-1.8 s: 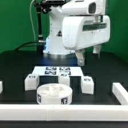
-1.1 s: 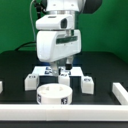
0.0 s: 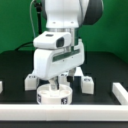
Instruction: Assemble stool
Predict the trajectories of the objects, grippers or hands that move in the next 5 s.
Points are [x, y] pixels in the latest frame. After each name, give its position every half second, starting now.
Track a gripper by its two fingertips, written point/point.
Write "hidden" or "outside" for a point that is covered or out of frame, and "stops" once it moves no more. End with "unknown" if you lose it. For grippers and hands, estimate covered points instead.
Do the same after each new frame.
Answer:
round white stool seat: [54, 95] [54, 95] [53, 96] [53, 96] [58, 98] [74, 100] [91, 100] [101, 101] stops
gripper: [56, 90]/[69, 83] [57, 94]/[69, 86] [60, 91]/[65, 88] [62, 90]/[63, 90] [63, 90]/[64, 90] [81, 93]/[82, 93] [101, 94]/[101, 93] [108, 94]/[108, 94] [107, 95]/[109, 93] [102, 88]/[110, 81] [82, 82]/[93, 77]

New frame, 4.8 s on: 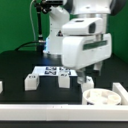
white stool leg: [87, 84] [87, 84] [87, 84] [87, 84] [87, 84] [87, 84] [87, 84] [87, 84] [87, 84] [87, 84] [88, 80]
gripper: [85, 83]/[96, 77] [82, 83]/[94, 77] [80, 83]/[101, 80] [80, 81]/[103, 80] [75, 80]/[98, 81] [72, 80]/[94, 81] [78, 77]/[100, 76] [76, 79]/[97, 78] [77, 84]/[98, 83] [76, 88]/[97, 88] [82, 88]/[92, 88]

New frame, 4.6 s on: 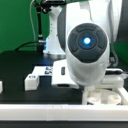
white stool leg: [87, 84] [88, 79] [88, 73] [89, 68] [93, 65] [98, 64] [105, 67] [107, 71] [107, 73] [101, 74] [98, 77]
gripper: [77, 88]/[97, 88] [83, 88]/[93, 88] [83, 76]/[94, 76] [83, 71]/[94, 70] [89, 66]/[101, 65] [91, 68]/[104, 67] [99, 65]/[112, 64] [102, 68]/[116, 66] [101, 69]/[115, 68] [95, 68]/[109, 67] [92, 71]/[105, 71]

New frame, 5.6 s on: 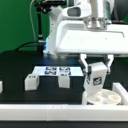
white stool leg: [95, 81] [98, 82] [99, 84] [99, 85] [98, 86] [99, 87] stops
gripper: [90, 74]/[103, 74] [95, 75]/[108, 75] [95, 76]/[107, 76] [94, 80]/[106, 80] [94, 79]/[106, 79] [91, 77]/[115, 77] [90, 67]/[115, 67] [89, 69]/[113, 69] [95, 72]/[118, 69] [94, 72]/[116, 69] [97, 72]/[110, 68]

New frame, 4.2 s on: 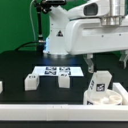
round white stool seat: [103, 100] [103, 100] [103, 100] [103, 100] [102, 100] [101, 101] [100, 101] [100, 101] [101, 100] [104, 100] [105, 100]
gripper: [95, 72]/[119, 68] [95, 73]/[113, 69] [97, 73]/[107, 68] [102, 78]/[98, 72] [102, 81]/[94, 75] [98, 81]/[94, 77] [96, 81]/[95, 77] [93, 80]/[99, 78] [92, 80]/[104, 78] [93, 79]/[106, 79] [92, 79]/[106, 80]

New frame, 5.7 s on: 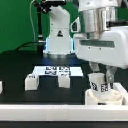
white stool leg: [100, 88] [107, 87] [111, 87] [112, 87] stops
gripper: [98, 79]/[107, 81] [107, 78]/[112, 82] [114, 78]/[116, 82] [116, 66]/[123, 72] [111, 67]/outside [111, 66]/outside [110, 68]/outside [111, 70]/outside [113, 74]/outside [113, 81]/[120, 74] [112, 86]/[118, 79]

